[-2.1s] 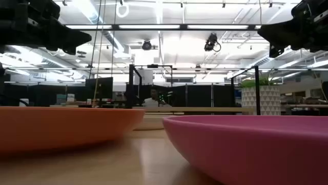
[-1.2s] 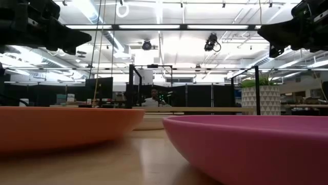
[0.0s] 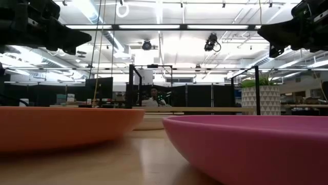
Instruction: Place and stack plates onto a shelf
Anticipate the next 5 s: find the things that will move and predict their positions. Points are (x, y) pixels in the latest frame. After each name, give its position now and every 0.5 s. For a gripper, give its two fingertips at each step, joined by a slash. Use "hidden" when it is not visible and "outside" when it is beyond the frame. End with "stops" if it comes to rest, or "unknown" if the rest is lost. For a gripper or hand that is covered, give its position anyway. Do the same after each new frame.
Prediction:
peach plate: hidden hidden hidden hidden hidden hidden hidden hidden (226, 112) (194, 91) (171, 85)
robot's left gripper: (91, 38)/(90, 37) (91, 36)/(90, 35) (91, 16)/(90, 14) outside outside (95, 20)/(95, 19) (96, 21)/(95, 20) (96, 21)/(95, 20) (96, 22)/(95, 21) (95, 21)/(94, 20) (101, 29)/(100, 27)
robot's right gripper: (260, 30)/(257, 32) (260, 25)/(258, 27) (265, 8)/(262, 12) (252, 22)/(251, 26) (231, 57)/(231, 59) (220, 74)/(219, 75) (219, 103)/(218, 103) (227, 122)/(225, 121) (227, 118)/(227, 118) (193, 81)/(193, 81) (183, 79)/(184, 79)

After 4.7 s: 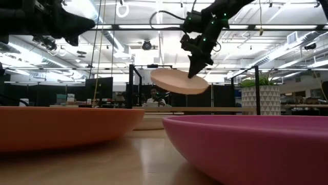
peach plate: (179, 82) (166, 87) (163, 97) (161, 103) stops
robot's left gripper: (96, 26)/(95, 25) (101, 31)/(100, 29) (101, 33)/(100, 31) (101, 33)/(100, 32) (99, 44)/(98, 43) (98, 48)/(97, 47) (99, 51)/(99, 51) (98, 51)/(98, 51) (102, 41)/(101, 41) (103, 38)/(102, 38) (103, 38)/(102, 38)
robot's right gripper: (189, 77)/(189, 77) (177, 84)/(178, 84) (171, 98)/(172, 98) (172, 98)/(174, 98) (157, 74)/(157, 75) (162, 95)/(159, 95) (175, 109)/(171, 109) (224, 100)/(222, 99) (266, 105)/(265, 105) (284, 120)/(284, 118) (274, 125)/(274, 125)

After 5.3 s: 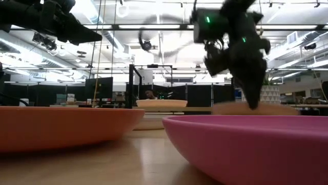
terracotta plate: (255, 114) (206, 81) (185, 71) (172, 78) (167, 89) (164, 99) (162, 101) stops
beige plate: (153, 122) (153, 122) (153, 122) (153, 122) (153, 122) (153, 122) (153, 122) (153, 122) (153, 122) (157, 110) (162, 96)
robot's left gripper: (103, 38)/(102, 38) (103, 38)/(102, 38) (103, 38)/(102, 37) (105, 28)/(104, 27) (105, 29)/(104, 28) (105, 29)/(104, 28) (104, 31)/(104, 31) stops
robot's right gripper: (253, 109)/(253, 109) (211, 62)/(211, 62) (189, 67)/(189, 67) (179, 75)/(179, 75) (171, 90)/(171, 90) (172, 94)/(171, 94) (178, 95)/(177, 94) (171, 93)/(167, 93) (176, 108)/(166, 107) (180, 122)/(173, 119) (187, 117)/(187, 117)

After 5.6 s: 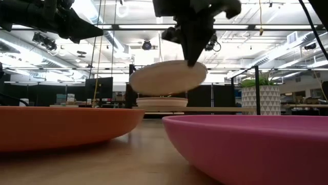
beige plate: (168, 78) (169, 82) (160, 93) (160, 99) stops
robot's left gripper: (104, 33)/(103, 32) (104, 33)/(103, 33) (104, 34)/(103, 33) (103, 35)/(103, 34) (103, 35)/(103, 35) (103, 37)/(103, 36) (103, 36)/(103, 35) (105, 22)/(105, 22) (106, 16)/(105, 16) stops
robot's right gripper: (190, 66)/(190, 67) (177, 76)/(176, 76) (164, 94)/(164, 94) (168, 95)/(167, 94) (165, 81)/(163, 80) (166, 62)/(159, 66) (237, 83)/(230, 86) (295, 84)/(288, 85) outside outside outside

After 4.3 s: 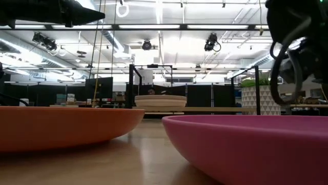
grey-green plate: hidden hidden hidden hidden (319, 102) (281, 91) (245, 71) (237, 67) (231, 64) (237, 62) (228, 68)
robot's left gripper: (106, 16)/(105, 16) (106, 16)/(105, 16) (106, 16)/(105, 16) (106, 17)/(105, 17) (106, 17)/(105, 16) (104, 11)/(103, 10) (124, 32)/(122, 33) (137, 31)/(134, 44) (171, 38)/(169, 55) (192, 41)/(189, 61) (189, 43)/(187, 62)
robot's right gripper: outside outside outside outside outside (272, 87)/(272, 87) (251, 83)/(251, 84) (247, 82)/(248, 82) (243, 80)/(244, 81) stops

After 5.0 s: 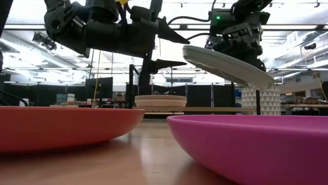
grey-green plate: (228, 68) (224, 73) (220, 68) (217, 60) (217, 62) (222, 75) (221, 83) (211, 81) (209, 84) (182, 85) (160, 87)
robot's left gripper: (189, 43)/(187, 62) (192, 53)/(187, 70) (188, 67)/(186, 74) (188, 66)/(186, 73) (189, 64)/(188, 70) (210, 74)/(209, 79) (215, 83)/(215, 87) (209, 82)/(208, 86) (207, 80)/(207, 84) (183, 82)/(183, 86) (163, 87)/(163, 90)
robot's right gripper: (242, 82)/(243, 82) (240, 81)/(241, 82) (233, 77)/(234, 80) (224, 51)/(227, 57) (229, 30)/(232, 35) (230, 24)/(233, 30) (233, 16)/(235, 21) stops

